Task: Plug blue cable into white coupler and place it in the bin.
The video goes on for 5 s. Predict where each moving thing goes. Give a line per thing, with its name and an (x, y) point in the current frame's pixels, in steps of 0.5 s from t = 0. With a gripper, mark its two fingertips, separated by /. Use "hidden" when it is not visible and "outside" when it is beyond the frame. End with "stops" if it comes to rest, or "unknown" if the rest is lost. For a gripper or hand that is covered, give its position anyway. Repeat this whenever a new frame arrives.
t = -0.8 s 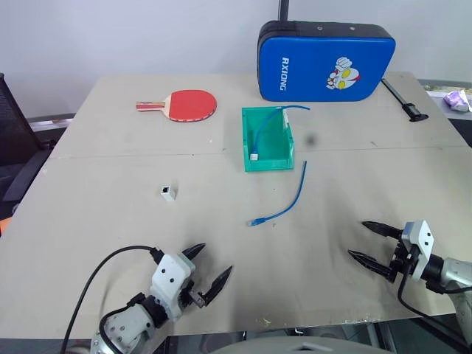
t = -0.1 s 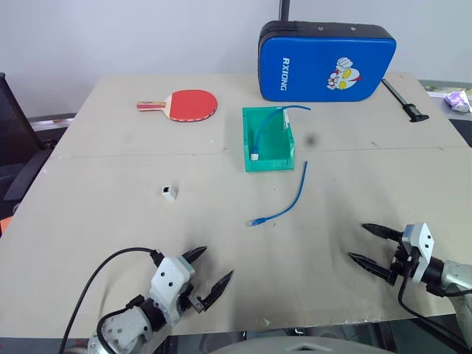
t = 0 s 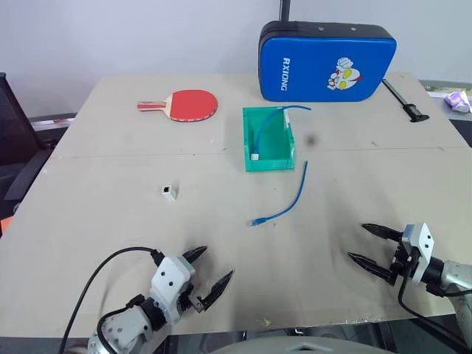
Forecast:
blue network cable: (292, 203) (292, 203) (292, 203) (293, 202) (305, 186) (316, 169) (320, 166) (322, 163) (335, 155) (349, 147) (344, 149)
left gripper: (208, 246)/(234, 270) (225, 229)/(243, 256) (242, 212)/(253, 243) (254, 211)/(259, 226) (277, 202)/(280, 207) (294, 190)/(296, 192) (299, 186)/(302, 189) (296, 189)/(303, 195) (221, 202)/(244, 207) (146, 215)/(185, 219) (160, 196)/(178, 195)
right gripper: (361, 225)/(347, 253) (356, 218)/(345, 253) (350, 212)/(342, 253) (352, 209)/(340, 247) (331, 220)/(321, 250) (311, 187)/(305, 201) (299, 173)/(296, 177) (296, 174)/(293, 178) (305, 169)/(302, 173) (315, 163)/(311, 168) (307, 166)/(303, 171)

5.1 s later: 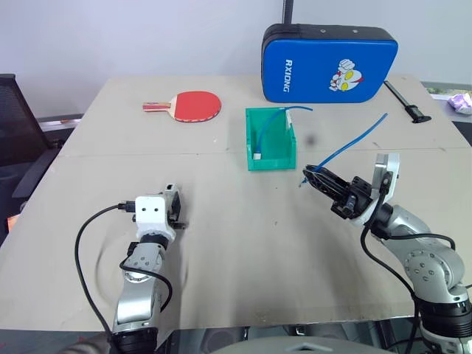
blue network cable: (343, 149) (344, 148) (309, 140) (294, 136) (295, 142) (295, 144) (291, 143) (285, 142) (286, 146) (286, 138) (275, 112)
white coupler: (172, 192) (173, 187) (239, 187) (267, 188) (268, 192) (268, 193) (268, 193) (268, 194) (268, 196) (268, 186) (264, 148)
left gripper: (165, 192)/(178, 191) (167, 188)/(178, 187) (237, 185)/(246, 187) (267, 185)/(275, 188) (268, 189)/(275, 192) (267, 190)/(275, 193) (267, 190)/(275, 194) (266, 191)/(273, 195) (264, 192)/(274, 199) (249, 181)/(270, 200) (207, 157)/(232, 172)
right gripper: (306, 166)/(302, 171) (306, 164)/(302, 170) (279, 163)/(275, 169) (267, 163)/(263, 169) (268, 172)/(264, 177) (269, 173)/(265, 178) (269, 174)/(265, 179) (267, 176)/(263, 181) (268, 178)/(264, 183) (267, 165)/(263, 170) (263, 123)/(260, 127)

